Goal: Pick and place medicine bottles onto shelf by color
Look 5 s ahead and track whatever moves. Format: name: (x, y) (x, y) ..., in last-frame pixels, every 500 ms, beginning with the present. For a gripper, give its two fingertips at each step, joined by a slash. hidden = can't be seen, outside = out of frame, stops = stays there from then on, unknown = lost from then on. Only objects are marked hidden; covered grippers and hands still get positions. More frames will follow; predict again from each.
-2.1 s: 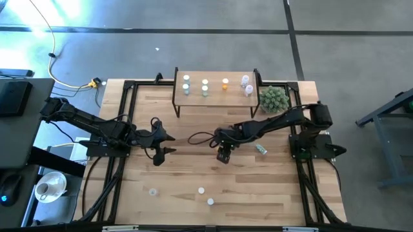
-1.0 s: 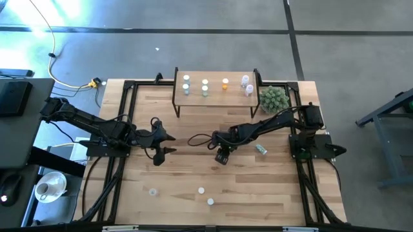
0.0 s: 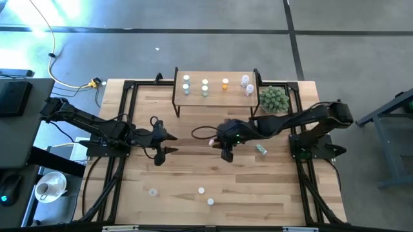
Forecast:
orange bottle with white cap: (214, 142) (208, 149) (203, 155) (198, 156) (194, 155) (193, 155) (193, 154) (195, 152) (196, 149) stops
robot's left gripper: (177, 140)/(178, 149) (192, 138)/(192, 149) (202, 145)/(200, 156) (202, 150)/(200, 161) (202, 152)/(199, 163) (202, 152)/(200, 160) (201, 154)/(200, 158) (202, 151)/(201, 156) (201, 147)/(201, 152) (199, 149)/(199, 153) (200, 151)/(199, 155)
robot's right gripper: (213, 146)/(213, 143) (202, 147)/(202, 142) (202, 158)/(201, 153) (197, 161)/(196, 156) (194, 158)/(193, 153) (192, 158)/(192, 154) (193, 158)/(192, 153) (195, 156)/(195, 147) (204, 154)/(205, 145) (203, 151)/(204, 142) (200, 156)/(200, 146)

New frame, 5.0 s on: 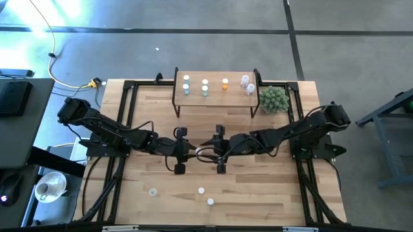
orange bottle with white cap: (198, 151) (198, 151) (199, 150) (199, 150) (199, 150) (199, 150) (202, 148) (214, 138) (222, 106) (227, 87) (225, 91)
robot's left gripper: (200, 151)/(199, 155) (200, 151)/(200, 155) (201, 148)/(201, 153) (201, 147)/(201, 151) (201, 147)/(201, 151) (200, 147)/(201, 151) (200, 141)/(201, 152) (197, 141)/(198, 153) (195, 140)/(196, 151) stops
robot's right gripper: (200, 156)/(200, 146) (197, 155)/(197, 146) (196, 154)/(197, 145) (197, 154)/(197, 145) (197, 152)/(197, 147) (197, 152)/(197, 147) (198, 152)/(198, 147) (209, 138)/(210, 133) (227, 93)/(230, 88) (224, 86)/(228, 84) (222, 92)/(225, 89)

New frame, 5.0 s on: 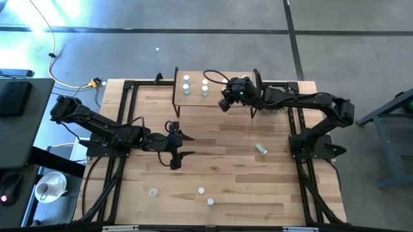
robot's right gripper: (222, 92)/(225, 89) (222, 91)/(225, 88) (222, 92)/(226, 88) (222, 92)/(227, 88) (222, 92)/(227, 88) (224, 90)/(229, 86) (240, 85)/(246, 81) (256, 84)/(263, 81) (258, 86)/(265, 84) (255, 89)/(261, 86) (251, 89)/(257, 86)

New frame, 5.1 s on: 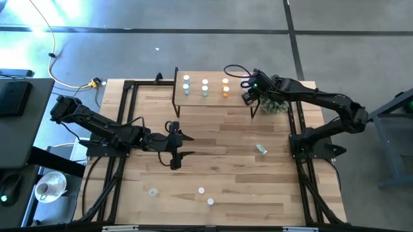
robot's left gripper: (194, 140)/(195, 152) (194, 140)/(195, 152) (194, 140)/(195, 152) (192, 141)/(193, 152) (186, 154)/(185, 166) (170, 164)/(169, 175) (166, 168)/(165, 180) (167, 166)/(166, 177) stops
robot's right gripper: (251, 90)/(257, 87) (250, 91)/(255, 88) (250, 102)/(256, 98) (249, 128)/(252, 122) (238, 152)/(239, 145) (226, 167)/(225, 160) (216, 182)/(214, 175) (213, 193)/(209, 186) (204, 192)/(201, 185) (202, 194)/(198, 187) (204, 195)/(200, 188)

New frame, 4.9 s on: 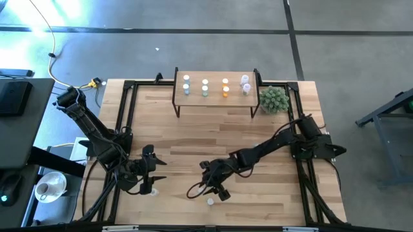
orange bottle with white cap: (201, 191) (201, 191) (201, 191) (201, 191) (201, 191) (201, 191) (203, 185) (213, 156) (231, 117) (233, 106) (230, 99)
robot's right gripper: (204, 194)/(200, 188) (203, 195)/(199, 189) (203, 195)/(199, 189) (204, 195)/(200, 189) (203, 196)/(200, 189) (203, 195)/(200, 190) (204, 193)/(201, 189) (211, 163)/(209, 157) (233, 115)/(234, 109) (232, 101)/(234, 96) (225, 99)/(227, 95)

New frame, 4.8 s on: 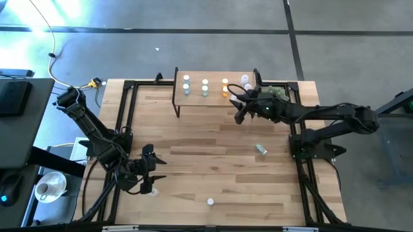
orange bottle with white cap: (234, 99) (224, 99) (226, 103) (233, 107) (233, 106) (225, 101) stops
robot's right gripper: (230, 100)/(232, 97) (220, 99)/(223, 95) (223, 103)/(225, 99) (233, 110)/(235, 106) (230, 103)/(233, 100) (222, 101)/(224, 98) (223, 99)/(225, 96) (223, 99)/(226, 96) (223, 100)/(227, 95) (224, 100)/(228, 95) (232, 118)/(235, 113)

